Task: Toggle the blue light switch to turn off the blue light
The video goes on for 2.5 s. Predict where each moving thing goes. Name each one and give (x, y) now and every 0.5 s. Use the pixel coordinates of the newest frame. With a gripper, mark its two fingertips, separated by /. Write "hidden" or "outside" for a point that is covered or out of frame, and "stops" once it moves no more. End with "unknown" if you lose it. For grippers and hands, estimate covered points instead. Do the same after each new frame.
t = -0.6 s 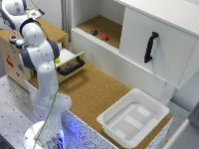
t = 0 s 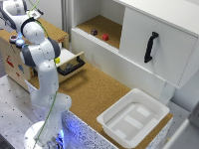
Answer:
gripper: (21, 31)/(19, 32) (20, 34)/(20, 34) (19, 36)/(19, 36) (20, 37)/(20, 37) (28, 31)/(25, 33) (35, 28)/(25, 33)

